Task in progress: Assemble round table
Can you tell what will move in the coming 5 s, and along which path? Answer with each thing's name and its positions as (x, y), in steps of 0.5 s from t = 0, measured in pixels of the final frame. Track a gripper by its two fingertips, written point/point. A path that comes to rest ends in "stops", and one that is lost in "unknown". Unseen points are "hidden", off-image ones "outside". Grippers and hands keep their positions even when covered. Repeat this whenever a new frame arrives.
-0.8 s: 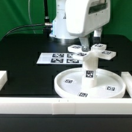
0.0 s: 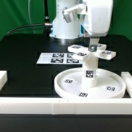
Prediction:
white cross-shaped table base: (92, 54) (92, 54) (91, 54) (90, 54) (89, 54) (88, 53) (88, 53) (89, 54) (89, 54) (90, 54) (91, 54)
gripper: (93, 50)/(88, 44) (94, 52)/(89, 45) (93, 56)/(88, 49) (91, 56)/(87, 50) (88, 55)/(89, 50) (83, 55)/(93, 51) (81, 54)/(95, 51) (81, 53)/(97, 52) (82, 52)/(98, 53) (84, 52)/(96, 54) (86, 51)/(96, 54)

